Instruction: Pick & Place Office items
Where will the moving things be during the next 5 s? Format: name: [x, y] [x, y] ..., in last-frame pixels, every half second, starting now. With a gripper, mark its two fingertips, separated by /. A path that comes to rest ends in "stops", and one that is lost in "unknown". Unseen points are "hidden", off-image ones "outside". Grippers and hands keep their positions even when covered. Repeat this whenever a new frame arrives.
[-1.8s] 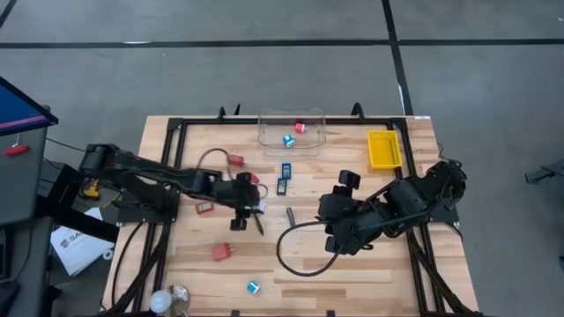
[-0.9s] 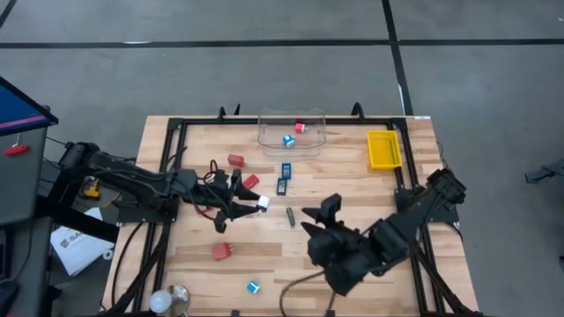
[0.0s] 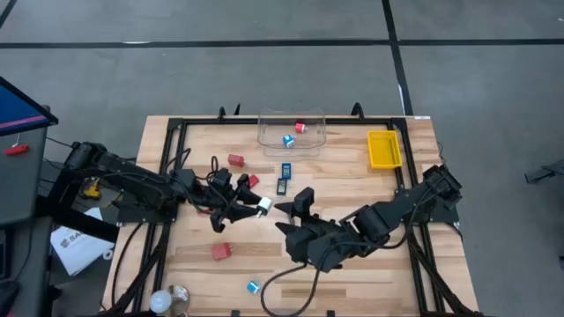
white and black charger: [264, 205] [264, 204] [264, 205] [264, 207] [264, 208] [266, 211] [274, 209] [290, 192] [299, 181] hidden hidden
robot's left gripper: [266, 203]/[261, 211] [266, 202]/[261, 210] [266, 201]/[261, 210] [266, 202]/[261, 210] [266, 202]/[261, 210] [266, 202]/[261, 211] [271, 193]/[269, 205] [245, 186]/[249, 198] [242, 182]/[248, 194] [239, 180]/[245, 191] [237, 181]/[243, 192]
robot's right gripper: [276, 221]/[275, 204] [270, 215]/[269, 198] [265, 210]/[264, 193] [261, 210]/[259, 197] [261, 209]/[260, 201] [264, 210]/[263, 203] [270, 212]/[270, 204] [291, 201]/[292, 192] [301, 158]/[303, 150] [294, 115]/[298, 109] [292, 119]/[297, 115]

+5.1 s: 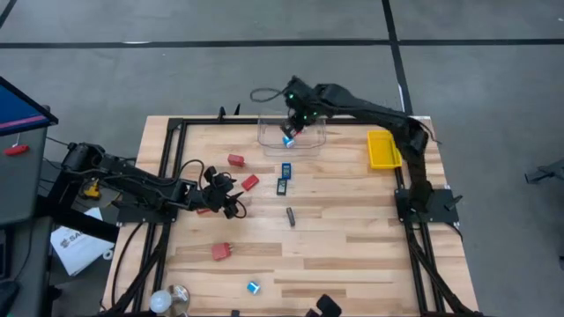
robot's left gripper: [237, 181]/[243, 192] [238, 182]/[244, 193] [239, 183]/[245, 194] [239, 183]/[245, 194] [240, 183]/[245, 194] [240, 183]/[246, 194] [240, 183]/[246, 194] [239, 183]/[245, 194] [238, 189]/[242, 200] [246, 213]/[247, 225] [249, 248]/[245, 262]
robot's right gripper: [294, 125]/[299, 121] [298, 135]/[302, 130] [300, 136]/[304, 131] [301, 139]/[305, 135] [302, 142]/[306, 137] [303, 142]/[307, 138] [299, 143]/[303, 138] [299, 143]/[303, 138] [300, 140]/[303, 135] [296, 144]/[300, 136] [303, 179]/[306, 167]

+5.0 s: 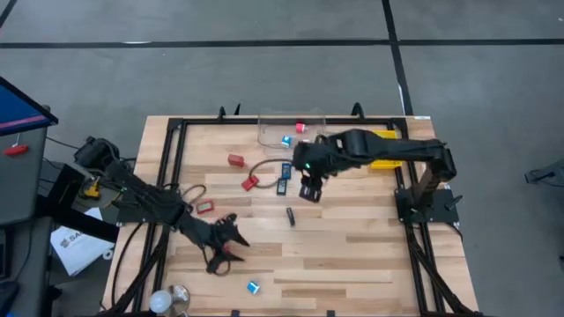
blue and white charger: [253, 287] [253, 287] [254, 287] [256, 286] [257, 282] [257, 265] [257, 249] [259, 239] stops
robot's left gripper: [249, 248]/[245, 262] [257, 270]/[250, 288] [255, 273]/[248, 292] [257, 279]/[251, 294] [262, 277]/[259, 284] [256, 261]/[252, 269] [260, 242]/[253, 250] [262, 235]/[256, 243] stops
robot's right gripper: [303, 179]/[306, 167] [314, 198]/[318, 185] [316, 204]/[320, 191] [316, 204]/[320, 191] [316, 203]/[320, 190] [311, 230]/[309, 217] [293, 237]/[290, 221] [278, 250]/[273, 231] [270, 256]/[264, 238] [262, 251]/[256, 234] [260, 246]/[254, 230]

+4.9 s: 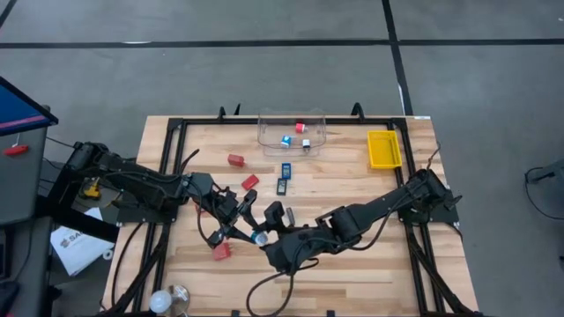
blue and white charger: [260, 238] [260, 239] [271, 225] [289, 161] [284, 117] hidden hidden hidden hidden hidden [293, 141]
robot's left gripper: [262, 234]/[256, 242] [263, 234]/[256, 242] [265, 199]/[262, 215] [250, 192]/[252, 207] [240, 189]/[242, 204] [239, 189]/[241, 203] [238, 191]/[240, 205] [239, 191]/[240, 205] [238, 191]/[240, 205] [238, 204]/[237, 217] [241, 212]/[241, 226]
robot's right gripper: [260, 247]/[254, 230] [259, 242]/[256, 233] [270, 228]/[268, 219] [281, 167]/[283, 158] [283, 118]/[287, 112] [288, 128]/[293, 125] [297, 137]/[301, 133] [296, 139]/[301, 134] [294, 137]/[299, 132] [288, 133]/[293, 126] [298, 207]/[301, 197]

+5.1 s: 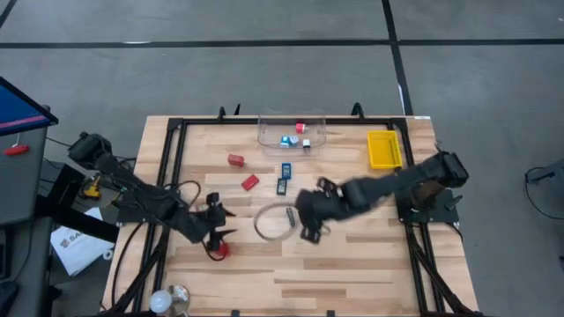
large red charger: [221, 251] [221, 251] [222, 251] [223, 250] [224, 250] [241, 211] [263, 161] [278, 134] [275, 127] [272, 127] [274, 133]
robot's left gripper: [236, 217]/[236, 231] [215, 244]/[216, 260] [217, 239]/[220, 263] [217, 243]/[220, 263] [218, 242]/[220, 256] [251, 233]/[252, 246] [266, 153]/[271, 162] [278, 137]/[283, 146] [270, 126]/[276, 135] [267, 125]/[273, 134] [271, 134]/[276, 143]
robot's right gripper: [303, 217]/[306, 207] [310, 235]/[314, 224] [313, 240]/[317, 228] [316, 241]/[320, 229] [316, 241]/[320, 229] [318, 237]/[322, 226] [323, 239]/[327, 228] [326, 244]/[330, 233] stops

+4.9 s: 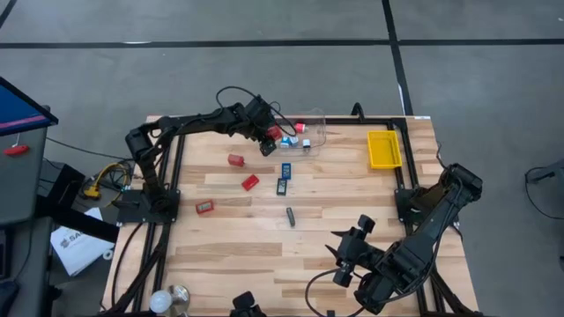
white and black charger: [306, 144] [300, 151] [298, 156] hidden hidden hidden hidden hidden [304, 147] stops
robot's left gripper: [269, 134]/[274, 142] [271, 134]/[276, 142] [273, 130]/[279, 139] [292, 158]/[293, 165] [302, 161]/[302, 161] [315, 164]/[315, 164] [313, 152]/[313, 152] [288, 169]/[288, 169] [260, 156]/[260, 156] [231, 165]/[232, 167] [216, 153]/[217, 169]
robot's right gripper: [326, 245]/[332, 233] [327, 244]/[332, 233] [328, 246]/[333, 234] [329, 247]/[334, 235] [331, 248]/[336, 236] [336, 248]/[341, 237] [341, 254]/[346, 242] [343, 257]/[348, 245] [342, 258]/[348, 246] [342, 257]/[347, 245] [340, 253]/[345, 242]

